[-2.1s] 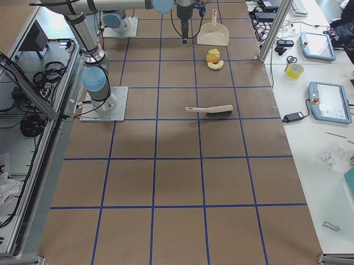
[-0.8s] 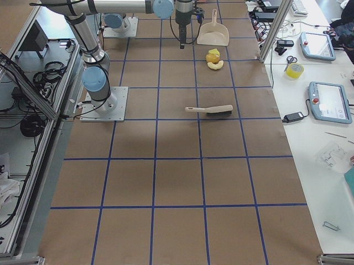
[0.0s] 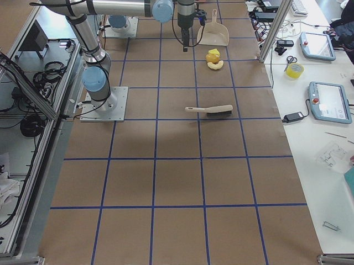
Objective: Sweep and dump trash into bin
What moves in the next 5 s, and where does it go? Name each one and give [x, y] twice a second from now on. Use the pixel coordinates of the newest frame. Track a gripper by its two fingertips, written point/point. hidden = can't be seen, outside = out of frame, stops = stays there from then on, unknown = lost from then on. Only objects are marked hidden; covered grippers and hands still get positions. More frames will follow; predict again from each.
beige hand brush with black bristles: [213, 110] [213, 110] [213, 110] [213, 110] [213, 110] [213, 110] [213, 110] [213, 109] [214, 100] [214, 89] [214, 79]
robot's left gripper: outside [213, 4]/[202, 5] [218, 10]/[207, 11] [220, 13]/[209, 13] [220, 16]/[209, 16] [219, 17]/[209, 17] [218, 17]/[208, 17] [217, 18]/[210, 18] stops
robot's right gripper: [185, 43]/[186, 53] [188, 58]/[191, 69] [194, 80]/[199, 92] [199, 94]/[204, 105] [197, 102]/[201, 113] [194, 107]/[199, 118] [194, 109]/[197, 117] [195, 111]/[197, 115] [197, 107]/[198, 110] [199, 91]/[200, 94] [196, 76]/[196, 79]

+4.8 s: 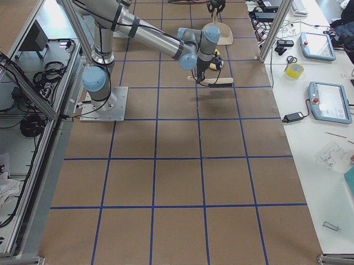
beige hand brush with black bristles: [215, 82] [213, 74] [211, 67] [210, 61] [210, 56] [208, 49] [205, 42] [204, 36] [205, 36] [210, 45] [215, 54]
yellow sponge piece: [214, 52] [214, 52] [214, 52] [214, 51] [213, 48] [212, 41] [211, 34] [214, 30] [218, 28] [218, 26] [219, 25]
orange-yellow bread roll: [212, 58] [212, 57] [212, 57] [212, 55] [212, 51] [210, 44] [208, 37] [209, 32] [211, 28] [212, 27] [214, 25]
pale crescent-shaped bread piece: [216, 65] hidden hidden hidden hidden hidden hidden hidden [213, 34] [214, 33] [214, 31]
robot's right gripper: [198, 80]/[198, 84] [193, 69]/[193, 72] [191, 61]/[191, 64] [193, 60]/[194, 63] [194, 55]/[194, 57] [193, 47]/[193, 50] [190, 38]/[190, 40] [188, 29]/[187, 32] [189, 29]/[188, 32] [193, 36]/[192, 39] [198, 51]/[197, 54]

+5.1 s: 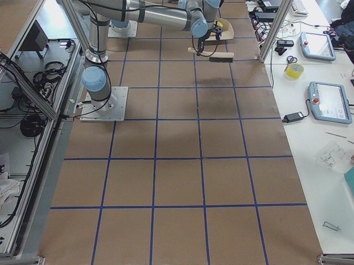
beige hand brush with black bristles: [216, 56] [221, 77] [222, 88] [222, 98] [220, 105] [218, 109] [216, 109] stops
beige dustpan: [218, 28] [211, 11] hidden hidden hidden hidden hidden hidden hidden hidden hidden
yellow sponge piece: [219, 24] [212, 8] hidden hidden hidden hidden hidden hidden hidden hidden hidden
orange-yellow bread roll: [214, 25] [206, 8] hidden hidden hidden hidden hidden hidden hidden hidden hidden
pale crescent-shaped bread piece: [215, 30] [207, 14] hidden hidden hidden hidden hidden hidden hidden hidden hidden
robot's left gripper: [215, 14]/[211, 14] outside outside outside outside outside outside outside outside outside outside
robot's right gripper: [198, 53]/[198, 56] [203, 73]/[203, 76] [205, 87]/[206, 90] [204, 97]/[204, 101] [201, 105]/[201, 108] [199, 106]/[199, 109] [199, 105]/[199, 111] [200, 102]/[200, 112] [204, 95]/[206, 107] [206, 90]/[207, 102] [207, 85]/[208, 97]

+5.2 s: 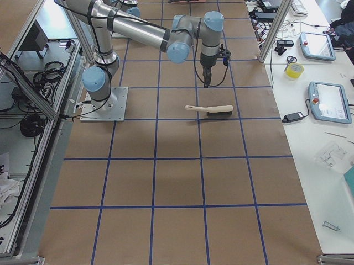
beige dustpan: hidden hidden hidden [212, 6] [212, 13] [213, 23] [213, 27] [213, 29] [212, 31] stops
robot's left gripper: outside outside outside outside [213, 1]/[209, 1] [214, 9]/[210, 8] [214, 12]/[210, 11] [213, 13]/[209, 13] [214, 15]/[210, 15] stops
robot's right gripper: [205, 76]/[206, 88] [197, 51]/[198, 61] [190, 41]/[192, 51] [188, 41]/[190, 51] [186, 41]/[188, 51] stops

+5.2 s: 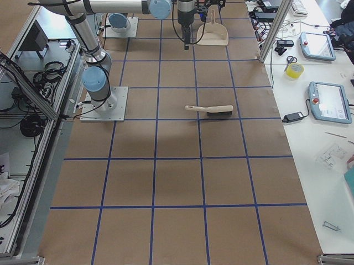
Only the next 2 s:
robot's left gripper: [218, 14]/[207, 14] [219, 9]/[207, 12] outside/[202, 2] outside outside

